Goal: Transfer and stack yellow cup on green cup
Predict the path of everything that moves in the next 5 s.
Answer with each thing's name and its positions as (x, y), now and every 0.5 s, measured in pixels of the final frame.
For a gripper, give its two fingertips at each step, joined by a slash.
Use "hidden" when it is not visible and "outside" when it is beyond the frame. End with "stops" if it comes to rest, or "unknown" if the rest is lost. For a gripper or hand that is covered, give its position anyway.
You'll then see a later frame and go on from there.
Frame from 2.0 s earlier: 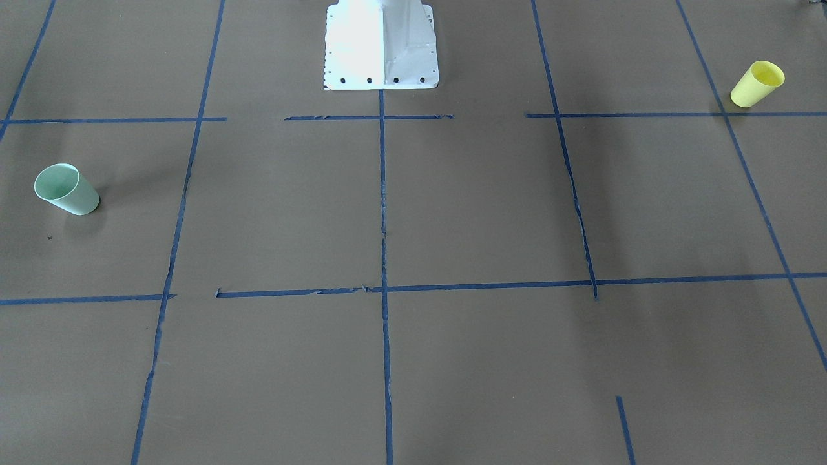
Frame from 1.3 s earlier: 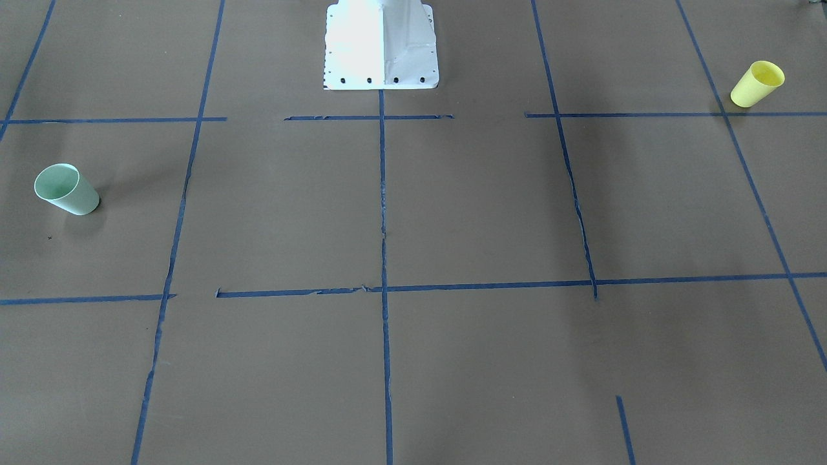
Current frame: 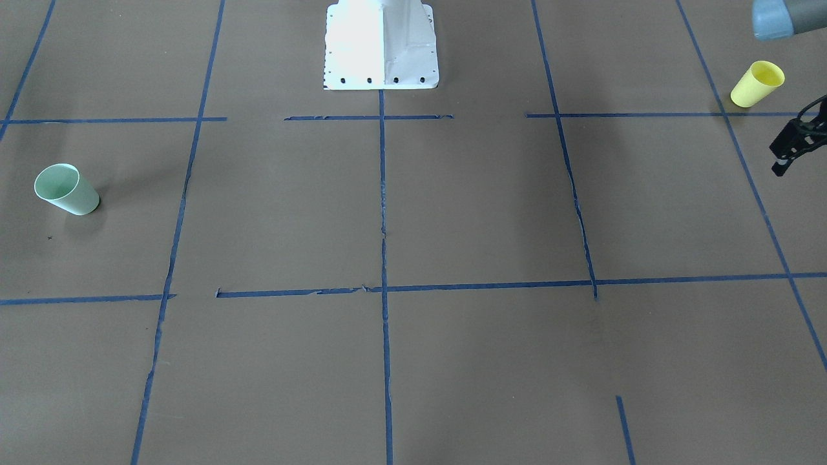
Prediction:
robot's left gripper: outside/(780, 172) (787, 149)/(746, 171) (785, 128)/(760, 160) (781, 105)/(770, 142) (754, 79)/(756, 116) (734, 66)/(744, 99) (732, 61)/(745, 92) (732, 70)/(744, 101) (744, 67)/(756, 97) (747, 66)/(758, 97) (751, 69)/(762, 99)

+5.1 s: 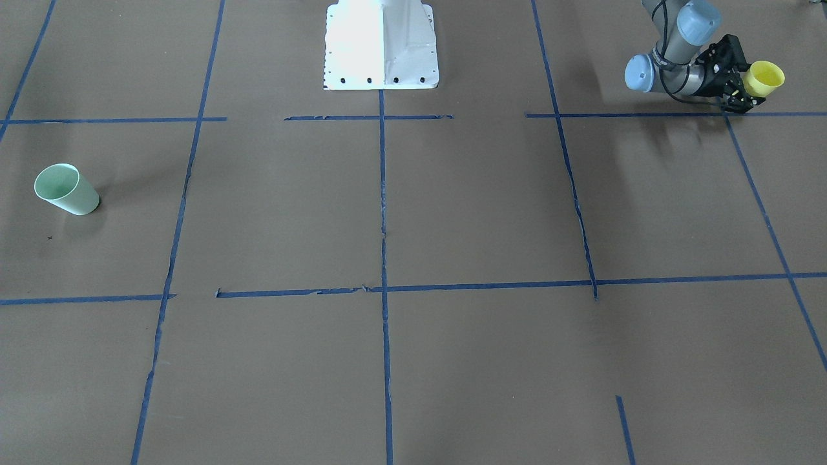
robot's left gripper: (752, 69)/(762, 100) (755, 72)/(765, 103) (760, 76)/(768, 99) (773, 68)/(780, 91) (808, 78)/(813, 103) outside outside outside outside outside outside

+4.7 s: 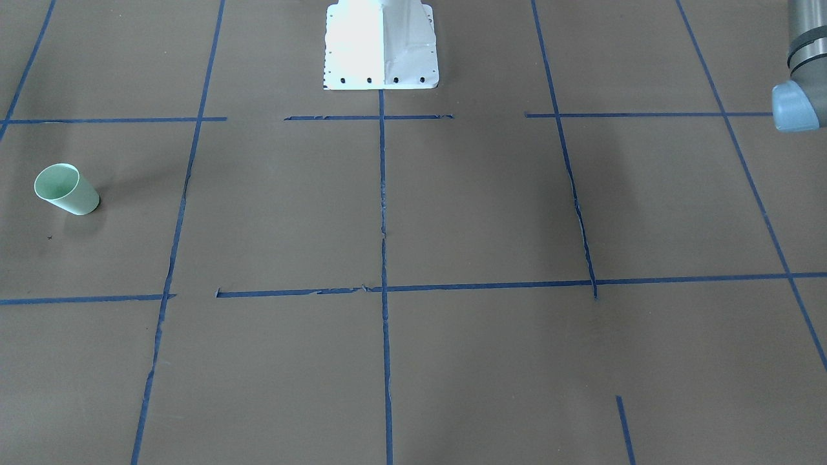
yellow cup: hidden hidden (548, 270) (489, 241) (437, 227) (408, 232) (380, 236) (372, 239) (377, 240) stops
robot's left gripper: outside (817, 357)/(759, 349) (613, 324)/(559, 313) (504, 266)/(453, 264) (447, 250)/(397, 252) (408, 271)/(360, 274) (394, 264)/(347, 265) (395, 262)/(350, 264) (404, 264)/(361, 266) stops
robot's right gripper: outside outside outside outside outside outside (117, 200)/(60, 207) (189, 218)/(127, 221) (252, 241)/(184, 242) (319, 248)/(249, 248) (352, 238)/(286, 239)

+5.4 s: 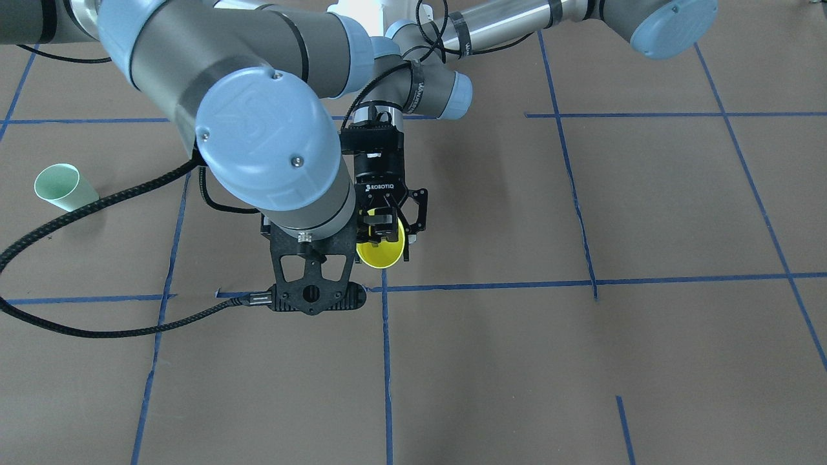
robot's left gripper: (405, 261)/(363, 263) (405, 261)/(362, 263) (408, 262)/(365, 264) (411, 262)/(369, 264) (411, 262)/(368, 264) (411, 262)/(368, 264) (410, 262)/(368, 264) (411, 261)/(368, 264) (422, 257)/(366, 260) stops
robot's right gripper: (370, 242)/(309, 243) (381, 245)/(327, 248) (379, 242)/(334, 245) (367, 243)/(348, 244) (366, 243)/(350, 244) (370, 245)/(354, 247) (368, 246)/(355, 247) (362, 247)/(360, 247) (363, 246)/(361, 246) (368, 247)/(366, 247) (360, 254)/(358, 254)

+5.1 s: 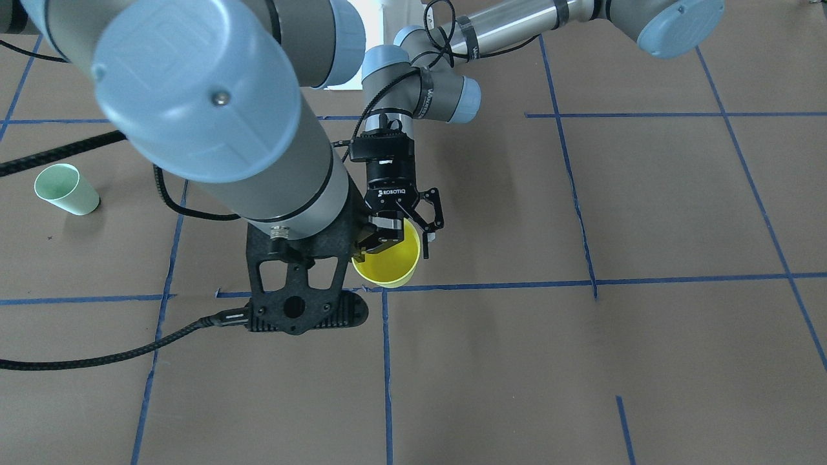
yellow cup: (386, 253) (299, 254) (212, 254) (131, 242) (66, 200) (39, 181) (35, 174) (31, 167) (36, 167) (42, 167) (49, 173)
robot's left gripper: (425, 259)/(369, 262) (430, 257)/(374, 260) (435, 243)/(375, 241) (472, 273)/(410, 267) (552, 294)/(492, 284) (625, 273)/(566, 268) (659, 223)/(602, 219) (660, 203)/(605, 198) stops
robot's right gripper: (355, 256)/(353, 257) (285, 292)/(282, 292) (186, 289)/(184, 289) (98, 246)/(96, 246) (31, 199)/(29, 200) outside outside (5, 167)/(3, 167) (9, 168)/(8, 168) (21, 168)/(19, 168) (23, 168)/(21, 168)

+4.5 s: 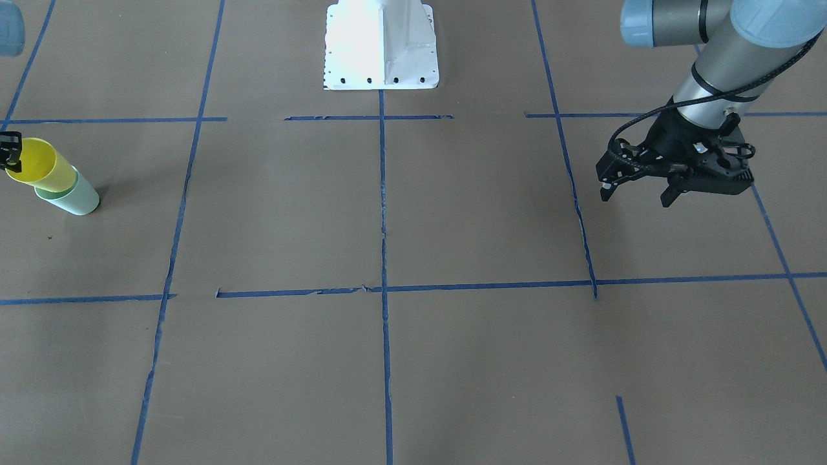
yellow cup: (43, 167) (50, 173) (57, 180) (62, 185) stops
robot's left gripper: (660, 203)/(605, 197) (660, 203)/(605, 197) (659, 202)/(604, 197) (659, 202)/(604, 197) (659, 202)/(604, 196) (657, 201)/(602, 194) (714, 206)/(656, 195) outside/(815, 194) outside outside outside
robot's right gripper: (21, 168)/(20, 168) (23, 168)/(21, 169) (22, 170)/(20, 170) (31, 169)/(11, 172) (37, 166)/outside outside outside outside stops

